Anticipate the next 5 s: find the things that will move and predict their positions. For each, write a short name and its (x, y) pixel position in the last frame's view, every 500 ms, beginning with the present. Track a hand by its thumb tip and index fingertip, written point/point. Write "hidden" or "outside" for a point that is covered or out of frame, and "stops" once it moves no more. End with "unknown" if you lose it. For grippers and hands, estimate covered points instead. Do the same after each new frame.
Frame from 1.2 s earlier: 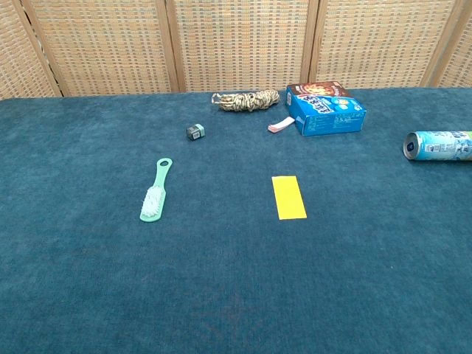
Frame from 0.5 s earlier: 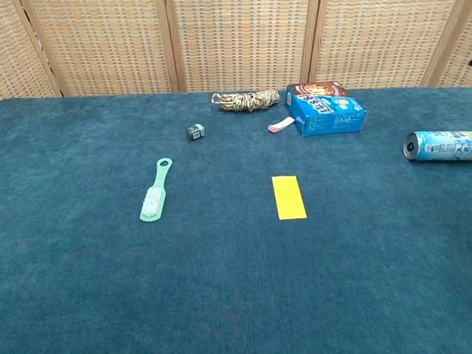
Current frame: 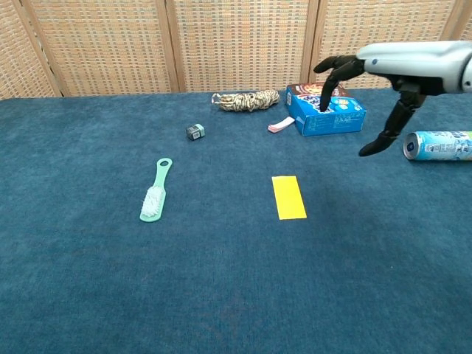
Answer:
five-fingered robot hand: (361, 154)/(322, 110) (310, 188)/(283, 157) (296, 210)/(272, 182) (294, 221)/(271, 194) (290, 206)/(274, 183) (291, 209)/(274, 185) (292, 217)/(273, 192) (290, 219)/(273, 194) (290, 207)/(276, 187) (290, 209)/(282, 199) (288, 206)/(285, 198)

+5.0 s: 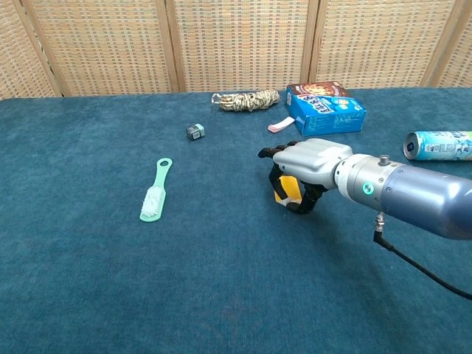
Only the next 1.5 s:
yellow tape strip: (288, 192) (301, 153) (312, 125) (277, 181)
five-fingered robot hand: (288, 206)/(285, 198) (313, 138)/(310, 130) (333, 115)/(333, 106) (307, 167)/(308, 158)

